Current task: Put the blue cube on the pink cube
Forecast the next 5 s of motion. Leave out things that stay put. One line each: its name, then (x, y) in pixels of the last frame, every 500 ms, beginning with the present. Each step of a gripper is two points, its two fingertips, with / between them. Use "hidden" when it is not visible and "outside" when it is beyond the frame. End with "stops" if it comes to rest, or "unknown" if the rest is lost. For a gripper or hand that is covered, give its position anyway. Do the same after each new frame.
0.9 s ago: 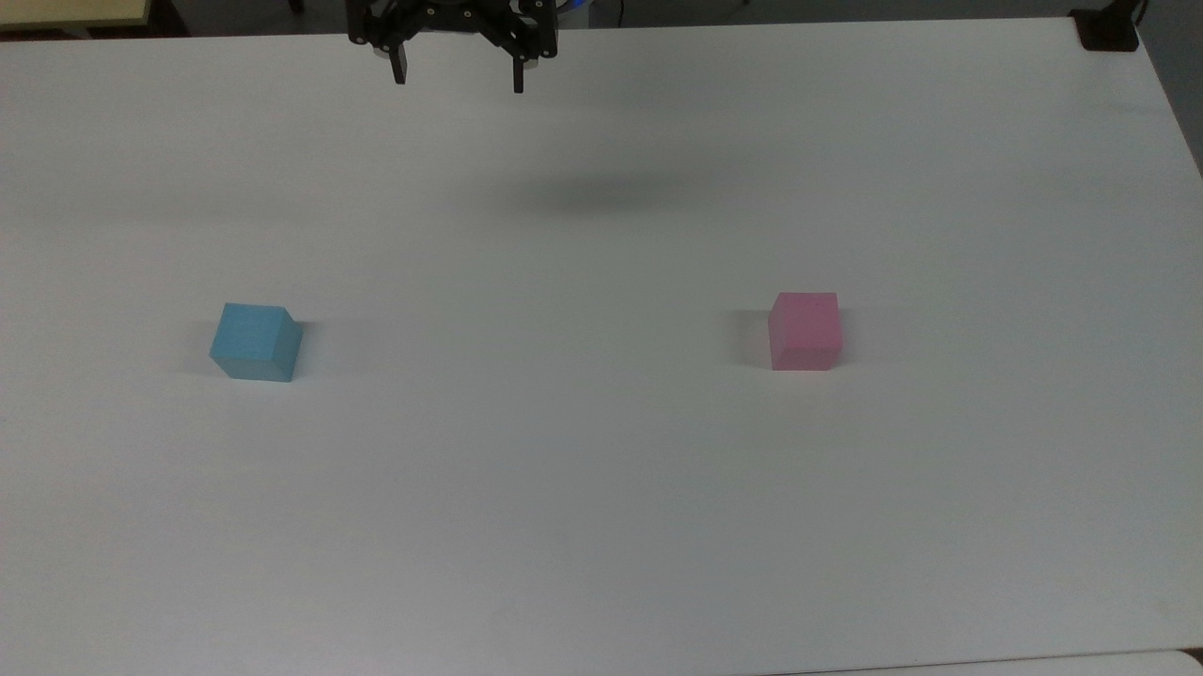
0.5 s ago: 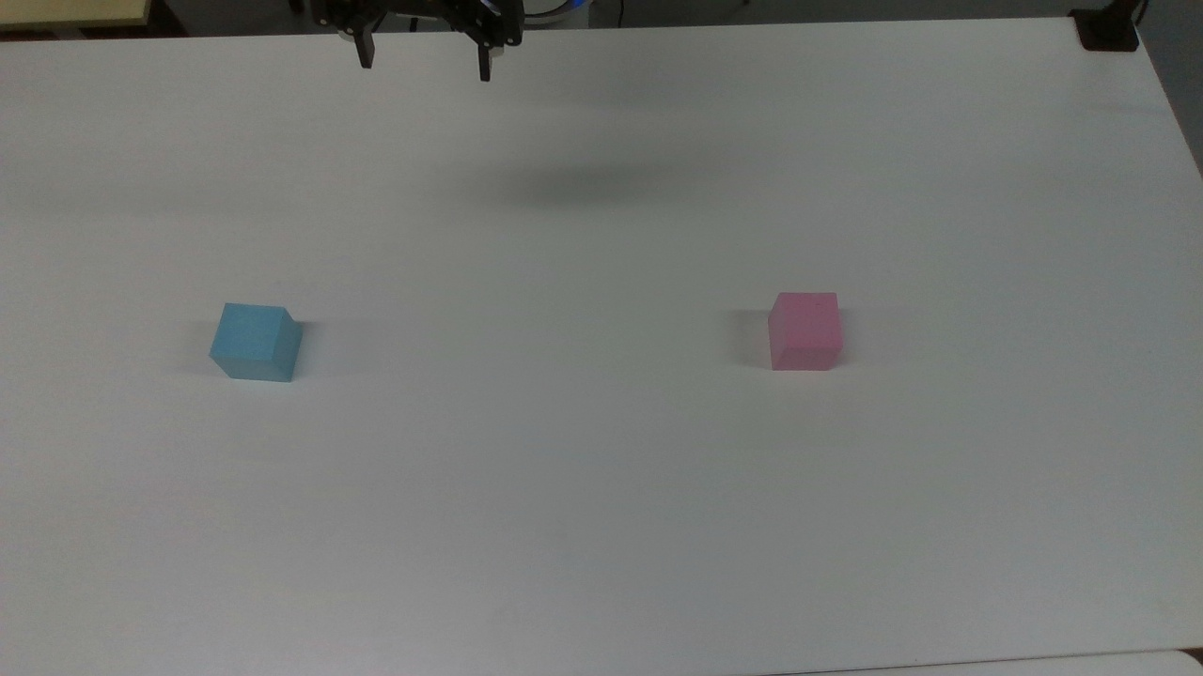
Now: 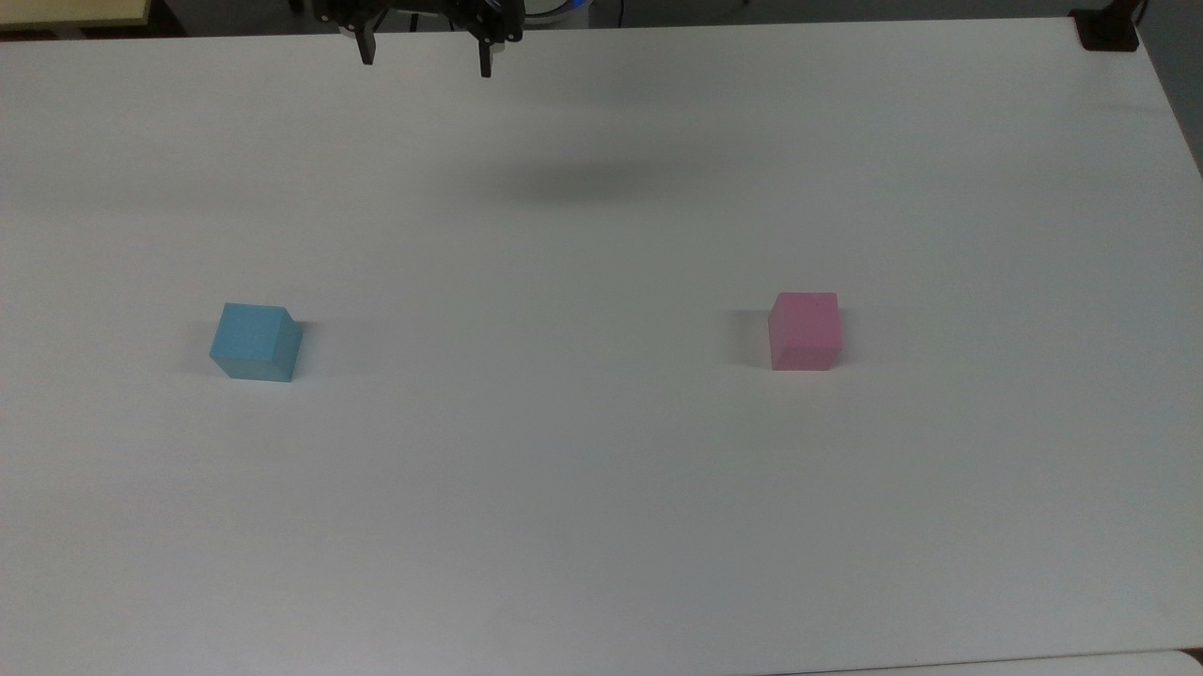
blue cube: (256, 342) (256, 342) (256, 342) (256, 342) (256, 342) (276, 341) (411, 339) (635, 311) (779, 284) (812, 289) (812, 300)
gripper: (377, 66)/(483, 77) (380, 75)/(484, 86) (329, 165)/(427, 181) (210, 244)/(299, 253) (225, 301)/(309, 309) (243, 335)/(311, 347) (351, 351)/(408, 359) (632, 313)/(691, 312) (760, 279)/(817, 282) (793, 297)/(849, 301) (787, 291)/(874, 298)

